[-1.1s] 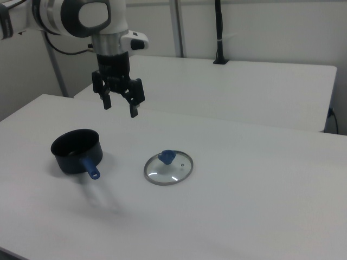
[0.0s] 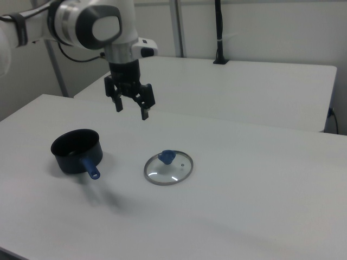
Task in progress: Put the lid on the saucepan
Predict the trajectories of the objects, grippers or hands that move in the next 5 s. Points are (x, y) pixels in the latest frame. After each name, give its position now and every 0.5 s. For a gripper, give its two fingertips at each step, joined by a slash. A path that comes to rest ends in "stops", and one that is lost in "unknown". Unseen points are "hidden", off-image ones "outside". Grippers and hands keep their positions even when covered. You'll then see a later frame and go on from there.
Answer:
glass lid with blue knob: (169, 167) (169, 167) (169, 167) (169, 167) (169, 167) (169, 167) (170, 162) (170, 157) (162, 146) (150, 132) (121, 132)
gripper: (145, 119)/(122, 111) (166, 144)/(144, 137) (177, 158)/(158, 151) (181, 160)/(162, 153) (180, 159)/(162, 153) (180, 160)/(161, 154) (176, 161)/(165, 157) (176, 157)/(165, 153) (172, 139)/(160, 134) (164, 126)/(153, 121) (107, 113)/(96, 110)

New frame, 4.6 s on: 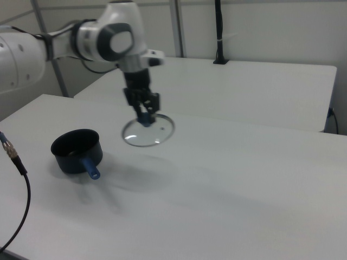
glass lid with blue knob: (148, 129) (114, 132) (79, 135) (69, 136) (72, 137) (74, 137) (74, 139) stops
gripper: (152, 122)/(141, 119) (100, 114)/(90, 112) (71, 123)/(62, 121) (76, 130)/(67, 128) (77, 130)/(68, 128) (77, 130)/(68, 128) (77, 131)/(68, 129) (78, 134)/(69, 132) (81, 136)/(66, 133) (93, 106)/(76, 100) (125, 110)/(104, 105)

